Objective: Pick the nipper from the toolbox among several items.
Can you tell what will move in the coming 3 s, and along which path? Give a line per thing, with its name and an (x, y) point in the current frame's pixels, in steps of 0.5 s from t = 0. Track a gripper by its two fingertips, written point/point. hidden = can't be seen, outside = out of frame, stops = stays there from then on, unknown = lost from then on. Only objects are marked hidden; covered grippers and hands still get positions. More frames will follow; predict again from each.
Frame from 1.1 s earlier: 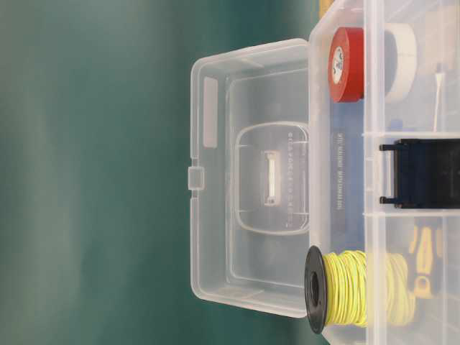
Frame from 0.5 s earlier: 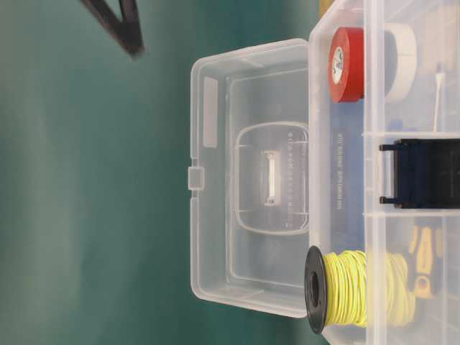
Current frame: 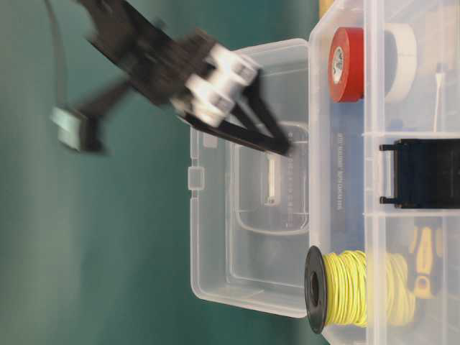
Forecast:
blue-handled nipper: hidden hidden hidden (308, 170) (239, 159) (367, 157) hidden
black robot gripper: (292, 149)/(287, 155) (383, 177)/(375, 174) (404, 175)/(399, 174) (305, 163)/(300, 166) (235, 148)/(229, 154) (356, 142)/(345, 154) outside

